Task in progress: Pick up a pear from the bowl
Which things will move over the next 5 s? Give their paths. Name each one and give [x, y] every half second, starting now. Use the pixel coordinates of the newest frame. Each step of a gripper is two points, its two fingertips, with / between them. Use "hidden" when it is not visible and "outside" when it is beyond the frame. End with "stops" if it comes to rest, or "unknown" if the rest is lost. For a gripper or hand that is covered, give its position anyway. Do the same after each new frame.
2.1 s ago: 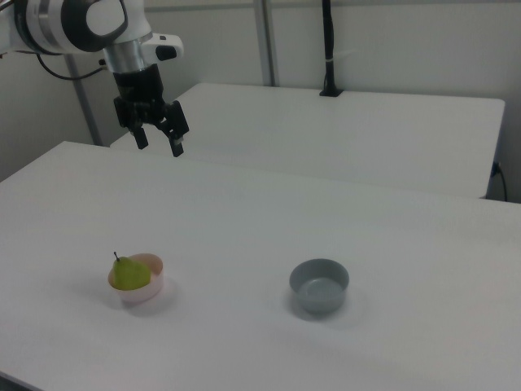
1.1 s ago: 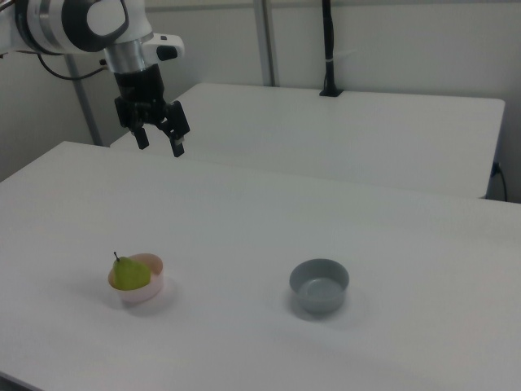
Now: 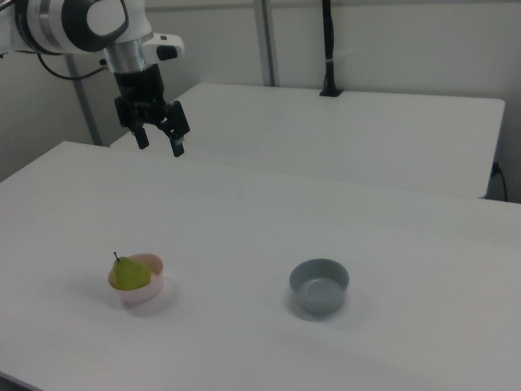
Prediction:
green pear: [130, 275] [130, 275] [130, 275] [130, 275] [130, 275] [131, 276] [132, 276] [133, 277] [133, 276] [134, 274] [134, 260]
gripper: [180, 155]/[148, 148] [180, 155]/[148, 148] [174, 165]/[142, 159] [150, 208]/[115, 204] [138, 240]/[102, 239] [142, 257]/[106, 259] [144, 268]/[116, 270] [140, 269]/[119, 271] [140, 268]/[119, 270] stops

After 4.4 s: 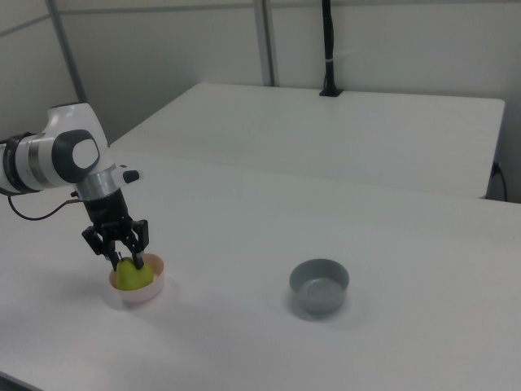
green pear: [133, 276] [134, 263] [135, 250] [148, 238] [184, 228] [220, 219] [244, 214] [247, 219] [250, 223] stops
gripper: [141, 267]/[121, 270] [140, 265]/[121, 267] [140, 253]/[121, 256] [146, 217]/[128, 218] [193, 198]/[176, 199] [230, 199]/[213, 198] [252, 210]/[236, 210] [255, 218]/[239, 218] [261, 210]/[230, 211] [253, 185]/[222, 187] [227, 169]/[195, 168]

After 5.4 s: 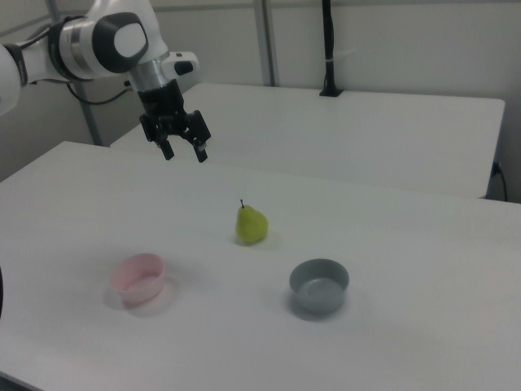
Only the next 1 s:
gripper: [203, 160]/[173, 159] [188, 158]/[157, 153] [183, 161]/[152, 156]

